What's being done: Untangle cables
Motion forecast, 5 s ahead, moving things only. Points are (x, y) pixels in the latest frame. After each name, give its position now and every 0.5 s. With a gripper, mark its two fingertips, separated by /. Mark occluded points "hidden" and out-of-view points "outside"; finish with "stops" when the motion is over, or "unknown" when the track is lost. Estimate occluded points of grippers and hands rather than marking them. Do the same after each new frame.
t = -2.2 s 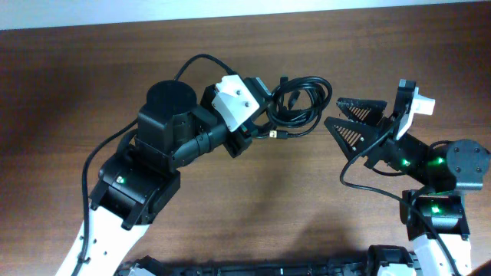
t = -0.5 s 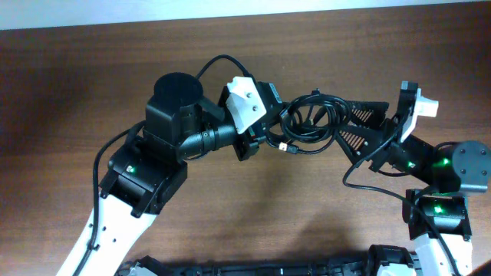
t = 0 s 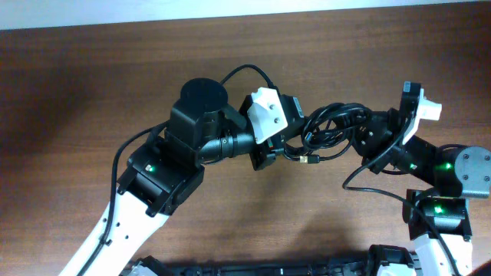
tangled black USB cables: (326, 130) (321, 127) (311, 122) (292, 108) (279, 97) (297, 109) (302, 114) (295, 104) (287, 98) (290, 101) (316, 119)
robot's left gripper: (310, 125)/(310, 126) (300, 120)/(300, 121) (279, 114)/(280, 114) (242, 94)/(243, 95) (248, 91)/(249, 91) (270, 101)/(271, 102) (279, 109)/(280, 109) (274, 94)/(275, 95) (249, 80)/(250, 81) (266, 92)/(267, 93) (299, 108)/(299, 108)
robot's right gripper: (335, 115)/(336, 115) (333, 115)/(333, 115) (330, 117)/(331, 117) (332, 114)/(339, 110) (330, 124)/(336, 107) (332, 127)/(336, 106) (334, 117)/(334, 117) (331, 124)/(331, 124) (326, 142)/(326, 142) (326, 131)/(326, 131) (325, 131)/(325, 120)

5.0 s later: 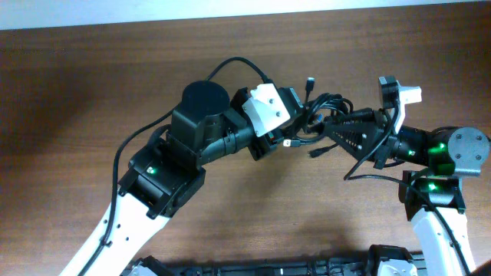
tangled black USB cables: (316, 119) (292, 93) (281, 77) (308, 82) (326, 89) (333, 97) (307, 88) (294, 86) (316, 91) (326, 96) (333, 101)
robot's left gripper: (299, 108)/(299, 108) (272, 83)/(273, 83) (262, 72)/(262, 72) (289, 78)/(290, 79) (307, 81)/(308, 82) (319, 96)/(320, 96) (280, 86)/(281, 86) (269, 78)/(270, 78) (294, 84)/(295, 84) (308, 94)/(309, 95) (322, 106)/(323, 107)
robot's right gripper: (325, 131)/(325, 120) (326, 133)/(325, 114) (327, 111)/(330, 109) (320, 107)/(324, 107) (321, 104)/(327, 107) (330, 98)/(343, 108) (350, 97)/(363, 111) (335, 112)/(342, 108) (335, 116)/(339, 108) (337, 110)/(343, 103) (340, 102)/(348, 99)

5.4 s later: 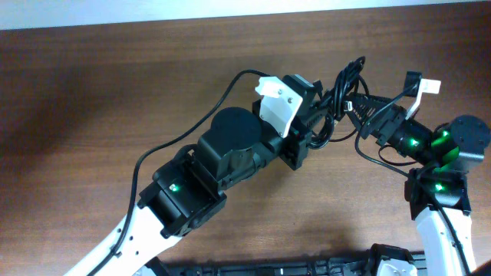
tangled black USB cables: (338, 104) (344, 107) (350, 110) (349, 108) (329, 108) (294, 88) (276, 84) (275, 85) (290, 95) (304, 104) (309, 112)
robot's left gripper: (324, 108)/(324, 109) (338, 120)/(338, 121) (339, 123)/(340, 123) (331, 114)/(332, 114) (311, 103)/(312, 103) (278, 85)/(279, 86) (258, 78)/(259, 79) (256, 77)/(257, 78) (264, 81)/(265, 81) (286, 96)/(287, 97) (295, 106)/(296, 107)
robot's right gripper: (342, 100)/(348, 97) (346, 92)/(354, 92) (355, 85)/(364, 91) (367, 89)/(376, 97) (348, 127)/(352, 111) (351, 119)/(354, 110) (362, 99)/(363, 97) (362, 100)/(376, 117) (318, 121)/(348, 119) (287, 127)/(315, 106) (292, 123)/(308, 107)

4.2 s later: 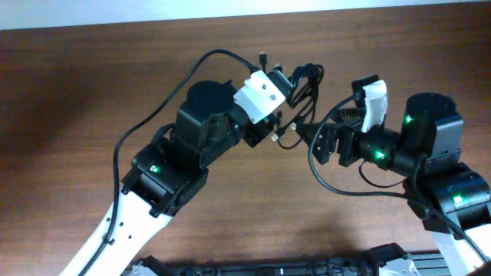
tangled black USB cables: (296, 100) (307, 107) (310, 115) (296, 111) (276, 107) (264, 106) (260, 106) (256, 107) (260, 113) (261, 113) (269, 110)
robot's left gripper: (276, 88)/(277, 89) (292, 101)/(292, 102) (297, 107)/(297, 108) (276, 94)/(277, 95) (232, 90)/(233, 91) (209, 93)/(210, 93) (220, 89)/(220, 89) (231, 90)/(231, 90) (241, 97)/(242, 98) (242, 97)/(243, 98) (250, 103)/(251, 104)
robot's right gripper: (299, 127)/(328, 114) (288, 126)/(315, 104) (293, 122)/(295, 118) (283, 127)/(283, 127) (280, 126)/(280, 125) (281, 122)/(281, 122) (304, 116)/(304, 116) (294, 135)/(320, 119) (285, 115)/(307, 106) (280, 111)/(290, 109) (284, 110)/(285, 110)

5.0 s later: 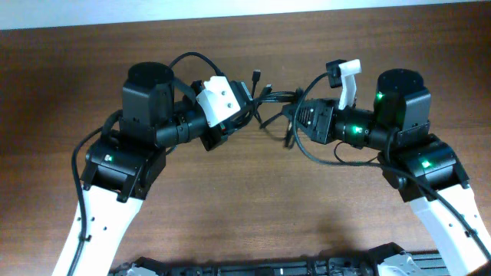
tangled black USB cables: (269, 110) (265, 98) (259, 103) (253, 107) (249, 113) (257, 125) (265, 138) (265, 135) (265, 132) (267, 132) (246, 137)
robot's left gripper: (250, 103)/(251, 104) (234, 92)/(235, 92) (202, 93)/(203, 93) (195, 92)/(196, 92) (231, 92)/(231, 93) (239, 97)/(240, 97) (234, 110)/(235, 110) (235, 112)/(236, 113) (234, 121)/(235, 122) (228, 120)/(228, 120) (219, 113)/(219, 113)
robot's right gripper: (284, 110)/(285, 110) (278, 100)/(278, 100) (285, 99)/(285, 98) (318, 109)/(319, 109) (308, 117)/(337, 115) (306, 133)/(334, 112) (299, 137)/(320, 109) (297, 119)/(297, 119) (302, 89)/(302, 88) (340, 94)/(340, 94) (325, 103)/(368, 104)

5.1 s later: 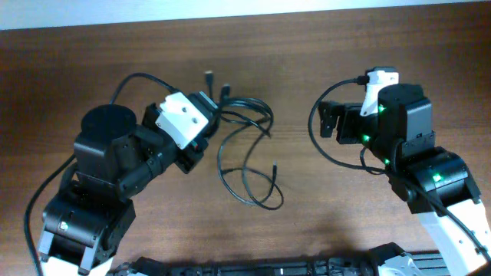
tangled black USB cables: (241, 138) (258, 144) (273, 148) (285, 162) (283, 142) (277, 118) (272, 115) (270, 116) (268, 118) (263, 121) (258, 133)
robot's left gripper: (212, 109)/(213, 109) (225, 106)/(226, 107) (253, 120)/(254, 120) (272, 131)/(272, 133) (230, 95)/(263, 122) (210, 88)/(241, 84) (223, 87)/(242, 82) (231, 81)/(248, 78) (250, 79)/(252, 79) (247, 74)/(249, 75) (243, 98)/(245, 100)
robot's right gripper: (319, 106)/(361, 104) (284, 133)/(312, 104) (278, 147)/(298, 111) (288, 138)/(288, 137) (298, 105)/(299, 105) (301, 80)/(302, 80) (294, 79)/(294, 78) (288, 84)/(288, 84) (282, 86)/(282, 85) (273, 105)/(288, 80) (273, 124)/(291, 87)

